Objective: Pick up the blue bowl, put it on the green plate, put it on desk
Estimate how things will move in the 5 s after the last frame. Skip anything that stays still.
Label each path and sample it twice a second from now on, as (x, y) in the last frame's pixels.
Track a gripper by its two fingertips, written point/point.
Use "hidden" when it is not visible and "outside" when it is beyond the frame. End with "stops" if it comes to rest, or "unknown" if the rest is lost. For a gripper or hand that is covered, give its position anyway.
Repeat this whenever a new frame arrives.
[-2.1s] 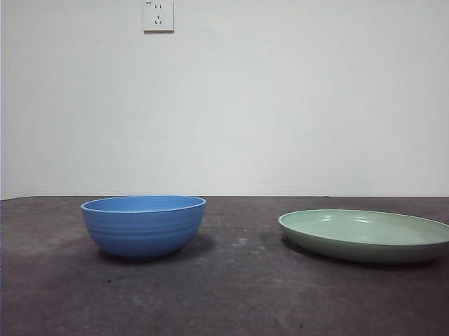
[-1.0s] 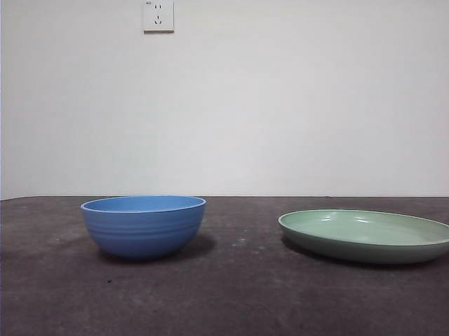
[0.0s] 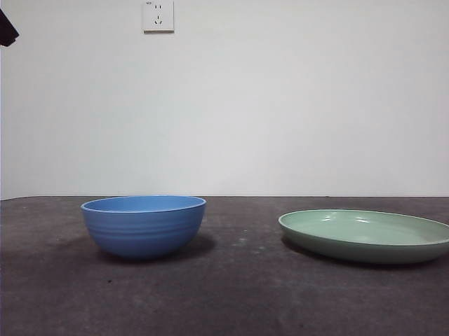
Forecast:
blue bowl: (143, 228) (143, 228) (143, 228) (143, 228) (143, 228) (143, 228) (142, 227) (139, 219) (161, 162) (226, 73) (299, 103)
left gripper: (10, 44)/(18, 36) (0, 64)/(36, 6) (17, 69)/(60, 17) (50, 100)/(100, 66) (67, 163)/(117, 145) (72, 216)/(119, 207) (85, 226)/(106, 222) (92, 216)/(99, 214) (113, 158)/(122, 156) (181, 79)/(188, 76) (252, 111)/(259, 107)

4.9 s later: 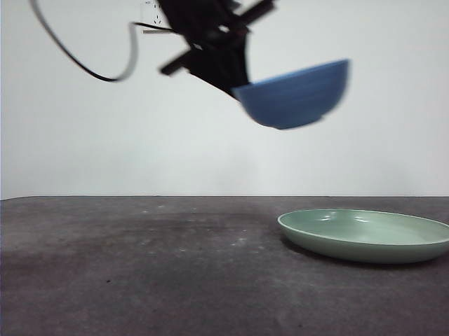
blue bowl: (291, 94) (354, 159) (354, 204) (359, 217) stops
left gripper: (245, 104)/(252, 99) (302, 162)/(309, 159) (302, 201)/(309, 199) (299, 208)/(321, 206) (254, 94)/(284, 82) outside (93, 39)/(116, 0) (108, 29)/(121, 0) stops

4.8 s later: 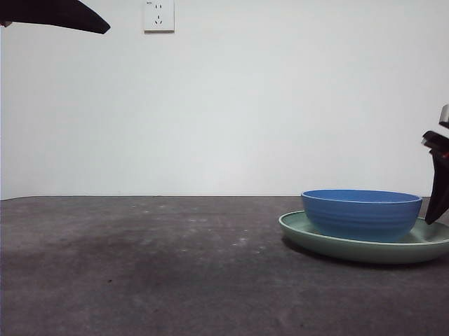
blue bowl: (362, 218) (363, 219) (352, 194) (300, 171) (249, 179) (231, 202) (232, 214) stops
green plate: (366, 237) (367, 238) (359, 215) (306, 191) (252, 199) (234, 222) (236, 234) stops
right gripper: (427, 223)/(448, 239) (432, 234)/(446, 242) (421, 210)/(431, 215) (370, 185)/(379, 188) (318, 194)/(327, 196) (300, 216)/(310, 218) (300, 218)/(319, 224) (313, 152)/(347, 165) (367, 29)/(391, 57) (388, 0)/(406, 25) (391, 0)/(403, 15)

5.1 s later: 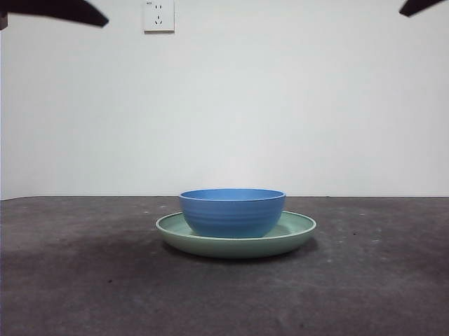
left gripper: (107, 23)/(116, 0) (111, 8)/(114, 0) (111, 8)/(114, 0) outside outside outside outside outside outside outside outside
right gripper: (391, 0)/(402, 13) (390, 0)/(398, 4) (390, 0)/(398, 4) (390, 0)/(398, 4) (390, 0)/(398, 4) (390, 0)/(398, 4) (390, 0)/(398, 4) (390, 0)/(398, 4) (390, 0)/(398, 4) (391, 0)/(399, 4) outside

